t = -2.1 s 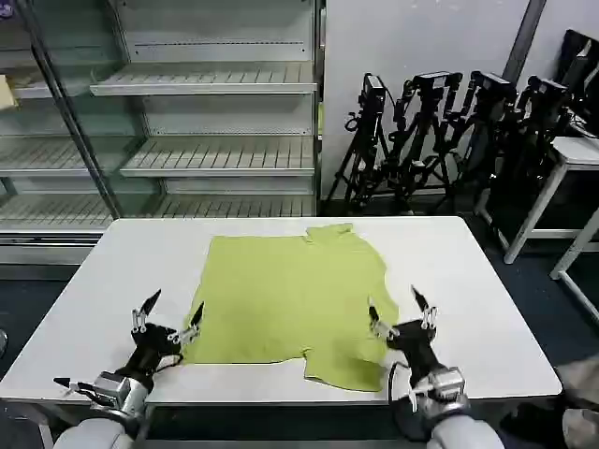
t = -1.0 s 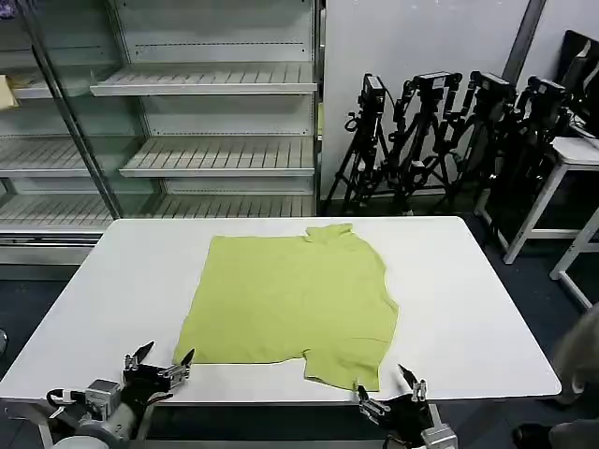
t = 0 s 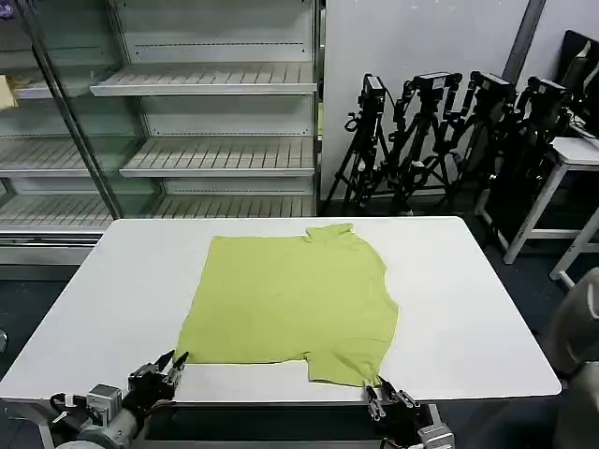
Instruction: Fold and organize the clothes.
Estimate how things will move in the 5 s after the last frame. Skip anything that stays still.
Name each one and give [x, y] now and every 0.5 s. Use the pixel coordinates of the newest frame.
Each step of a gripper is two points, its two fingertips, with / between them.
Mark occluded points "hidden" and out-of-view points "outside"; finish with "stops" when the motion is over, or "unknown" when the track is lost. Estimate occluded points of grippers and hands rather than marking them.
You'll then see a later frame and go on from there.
lime green T-shirt: [294, 303] [294, 301] [294, 295] [294, 281] [294, 277] [294, 276] [294, 276] [294, 277] [295, 278] [296, 294] [296, 315]
robot's left gripper: [180, 351]/[181, 351] [182, 341]/[182, 341] [190, 314]/[190, 314] [198, 291]/[198, 291] [200, 282]/[200, 282] [181, 277]/[209, 279] [185, 290]/[214, 294] [197, 305]/[197, 305] [198, 311]/[198, 311] [195, 330]/[196, 330] [186, 351]/[186, 351]
robot's right gripper: [372, 380]/[372, 380] [372, 368]/[372, 368] [372, 329]/[372, 329] [369, 292]/[369, 292] [364, 277]/[364, 277] [355, 275]/[383, 266] [375, 292]/[390, 288] [387, 310]/[387, 310] [384, 317]/[384, 317] [390, 340]/[390, 340] [397, 360]/[397, 360]

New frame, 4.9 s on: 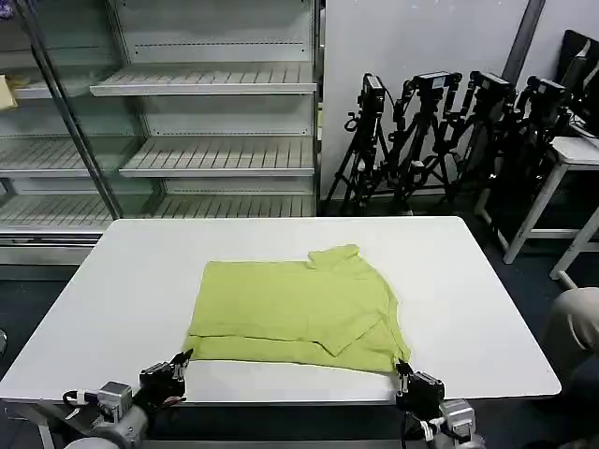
robot's left gripper: [189, 348]/[189, 348] [166, 357]/[201, 365] [153, 320]/[191, 331] [174, 277]/[207, 285] [173, 271]/[204, 277] [180, 266]/[208, 272] [187, 259]/[214, 264] [200, 268]/[200, 268] [204, 272]/[204, 272] [201, 269]/[201, 269] [200, 267]/[201, 267]
robot's right gripper: [395, 357]/[395, 357] [380, 375]/[415, 363] [384, 340]/[421, 329] [370, 274]/[402, 268] [352, 244]/[380, 240] [345, 248]/[372, 245] [341, 252]/[368, 249] [350, 253]/[350, 253] [350, 252]/[350, 252] [353, 250]/[353, 250] [362, 254]/[362, 254]

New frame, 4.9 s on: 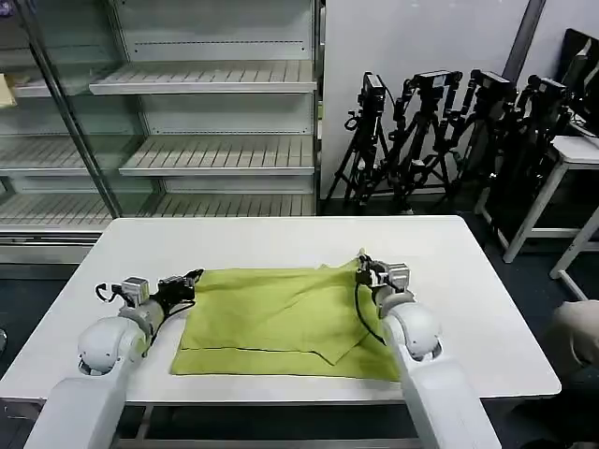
lime green T-shirt: [292, 322] [291, 328] [291, 334] [291, 337] [291, 338] [291, 339] [291, 339] [290, 339] [284, 338] [259, 336] [226, 335]
robot's left gripper: [201, 267]/[201, 267] [198, 273]/[199, 273] [197, 288]/[198, 288] [201, 301]/[201, 301] [199, 306]/[200, 306] [184, 306]/[214, 313] [177, 313]/[209, 315] [196, 328]/[197, 328] [205, 330]/[205, 330] [156, 315]/[156, 315] [88, 291]/[88, 291]
robot's right gripper: [361, 251]/[361, 251] [364, 272]/[364, 272] [366, 288]/[366, 288] [367, 293]/[367, 293] [371, 294]/[371, 294] [355, 304]/[386, 297] [364, 305]/[396, 297] stops

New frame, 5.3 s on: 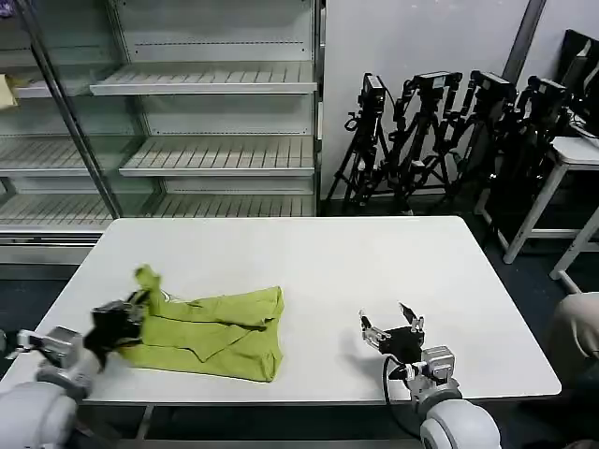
lime green T-shirt: [206, 334] [226, 333] [230, 335] [232, 335] [233, 335] [233, 335] [233, 335] [234, 335] [234, 335] [216, 334] [125, 317]
robot's left gripper: [141, 286]/[142, 286] [229, 298]/[230, 298] [259, 304]/[260, 304] [242, 295]/[273, 303] [180, 295]/[216, 302] [146, 306]/[182, 309] [167, 312]/[199, 314] [193, 316]/[193, 316] [193, 324]/[194, 324] [191, 323]/[191, 323] [105, 292]/[106, 292]
robot's right gripper: [363, 308]/[396, 301] [365, 308]/[398, 300] [364, 308]/[397, 300] [362, 305]/[395, 297] [358, 290]/[391, 284] [371, 292]/[404, 286] [377, 300]/[412, 294] [377, 294]/[412, 288] [377, 291]/[411, 285] [373, 291]/[408, 285] [371, 288]/[407, 281]

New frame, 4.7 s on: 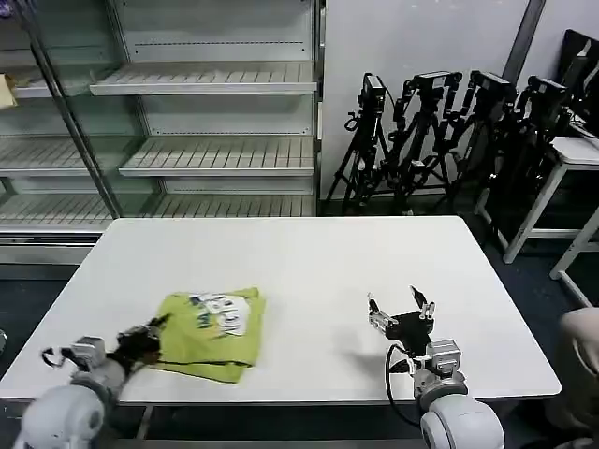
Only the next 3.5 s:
lime green T-shirt: [206, 334] [71, 305] [154, 317] [223, 321] [269, 331] [282, 337] stops
robot's left gripper: [175, 315]/[176, 315] [51, 266]/[51, 266] [144, 281]/[144, 282] [260, 291]/[260, 291] [290, 282]/[323, 295] [295, 268]/[329, 282] [210, 258]/[244, 267] [184, 256]/[219, 265]
robot's right gripper: [372, 291]/[407, 284] [374, 288]/[409, 280] [375, 289]/[410, 282] [382, 293]/[417, 285] [397, 280]/[434, 272] [400, 270]/[438, 263] [393, 266]/[429, 260] [402, 265]/[438, 258]

